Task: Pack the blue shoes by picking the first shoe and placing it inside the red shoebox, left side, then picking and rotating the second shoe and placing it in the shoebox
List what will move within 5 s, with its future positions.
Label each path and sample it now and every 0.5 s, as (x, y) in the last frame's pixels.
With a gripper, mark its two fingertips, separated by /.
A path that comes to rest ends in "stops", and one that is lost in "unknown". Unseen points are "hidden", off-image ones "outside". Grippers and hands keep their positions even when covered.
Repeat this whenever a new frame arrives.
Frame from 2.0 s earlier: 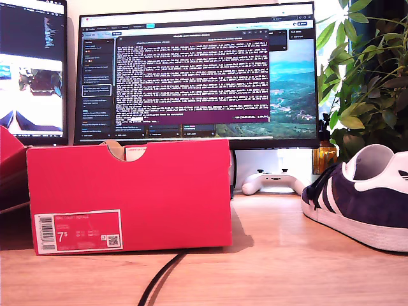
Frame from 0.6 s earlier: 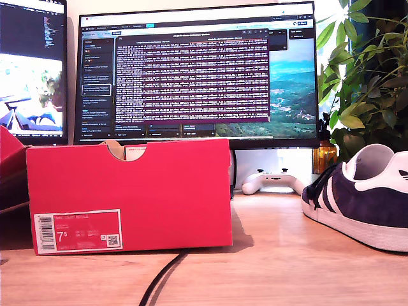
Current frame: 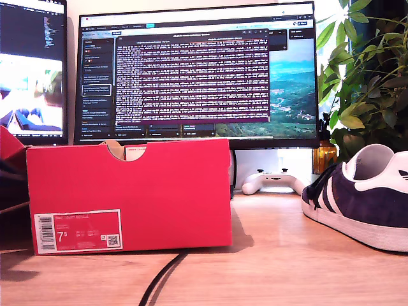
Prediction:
red shoebox: (125, 196) (142, 197) (141, 197) (140, 197) (140, 196) stops
blue shoe with white stripes: (366, 200) (366, 200) (366, 200) (366, 200) (366, 200) (361, 177) (306, 118) (233, 80) (180, 90) (155, 123) (137, 152)
left gripper: (31, 189)/(29, 180) (49, 200)/(47, 194) (48, 200)/(45, 194) (47, 200)/(45, 194) stops
right gripper: outside (372, 97)/(403, 99) (339, 144)/(381, 147) (343, 176)/(375, 172) (347, 208)/(368, 198) (335, 191)/(353, 183) (277, 119)/(299, 120) (206, 64)/(229, 77) (154, 68)/(179, 86) (130, 101)/(154, 119) (113, 131)/(137, 149)

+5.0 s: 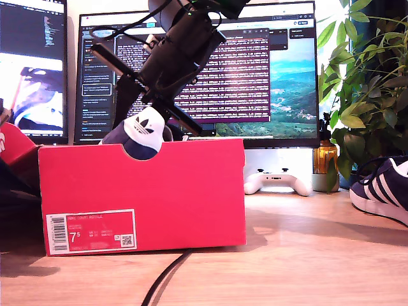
blue shoe with white stripes: (137, 151) (141, 168) (144, 178) (132, 181) (120, 190) stops
left gripper: (45, 201)/(43, 195) (42, 200)/(40, 195) (41, 200)/(39, 194) (42, 200)/(40, 194) (43, 200)/(41, 194) (43, 200)/(41, 194) (43, 200)/(41, 194) (43, 208)/(41, 203) (42, 233)/(39, 227) (33, 244)/(30, 238) (29, 246)/(25, 241)
right gripper: (113, 130)/(136, 148) (120, 148)/(142, 163) (124, 157)/(149, 171) (95, 156)/(134, 172) (76, 173)/(114, 183) (85, 125)/(124, 130) (145, 111)/(182, 115) (207, 118)/(235, 120) (259, 122)/(292, 123) (289, 93)/(323, 93) (339, 87)/(376, 85)

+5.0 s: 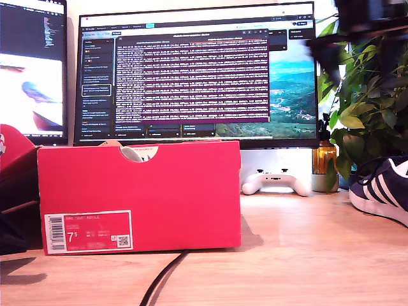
blue shoe with white stripes: (395, 194) (395, 194) (395, 194) (391, 193) (386, 191) (384, 185) (362, 168) (322, 115) (266, 101) (210, 87) (192, 126)
right gripper: (339, 87)/(376, 85) (407, 121)/(407, 111) (407, 140)/(407, 131) (407, 157)/(407, 149) (407, 175)/(407, 166) (407, 181)/(407, 173) (407, 157)/(407, 150) (379, 106)/(389, 99) (301, 88)/(312, 86) (223, 70)/(235, 73) (198, 107)/(210, 111)

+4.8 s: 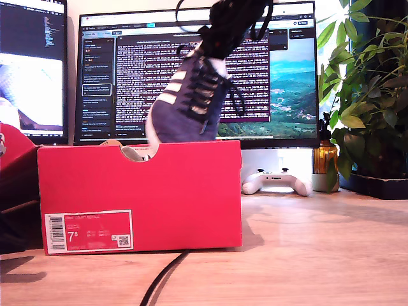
blue shoe with white stripes: (188, 105) (198, 158) (194, 177) hidden hidden hidden hidden hidden hidden hidden hidden
left gripper: (26, 245)/(24, 240) (26, 245)/(24, 240) (27, 245)/(24, 240) (26, 245)/(24, 240) (25, 244)/(22, 238) (18, 233)/(15, 223) (13, 224)/(9, 210) outside outside outside outside
right gripper: (196, 85)/(208, 90) (202, 140)/(214, 143) (191, 156)/(203, 161) (186, 167)/(199, 169) (184, 171)/(198, 171) (201, 145)/(210, 143) (214, 125)/(220, 121) (235, 107)/(241, 104) (285, 93)/(289, 91) (350, 77)/(355, 75) (379, 53)/(385, 51)

